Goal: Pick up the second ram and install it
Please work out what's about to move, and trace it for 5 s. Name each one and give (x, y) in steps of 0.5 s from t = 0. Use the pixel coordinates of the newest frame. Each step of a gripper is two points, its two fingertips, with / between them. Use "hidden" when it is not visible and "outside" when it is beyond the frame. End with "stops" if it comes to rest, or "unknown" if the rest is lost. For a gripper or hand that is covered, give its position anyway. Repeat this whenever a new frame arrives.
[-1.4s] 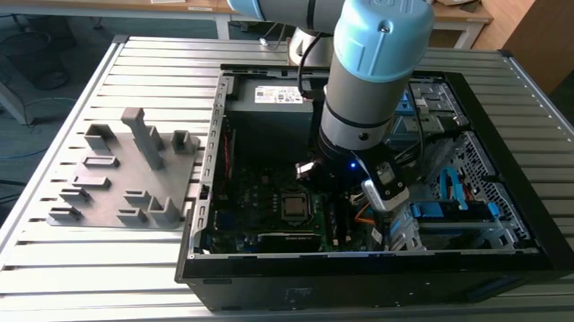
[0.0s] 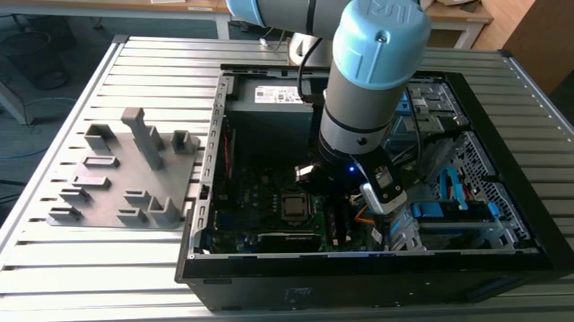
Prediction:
gripper: (330, 200)/(328, 200) (333, 199)/(326, 199) (335, 193)/(328, 194) (335, 188)/(331, 188) (335, 184)/(335, 184) (335, 184)/(335, 184) (335, 184)/(335, 184) (335, 183)/(335, 183) (334, 181)/(334, 181) (332, 176)/(332, 176) (330, 170)/(330, 170)

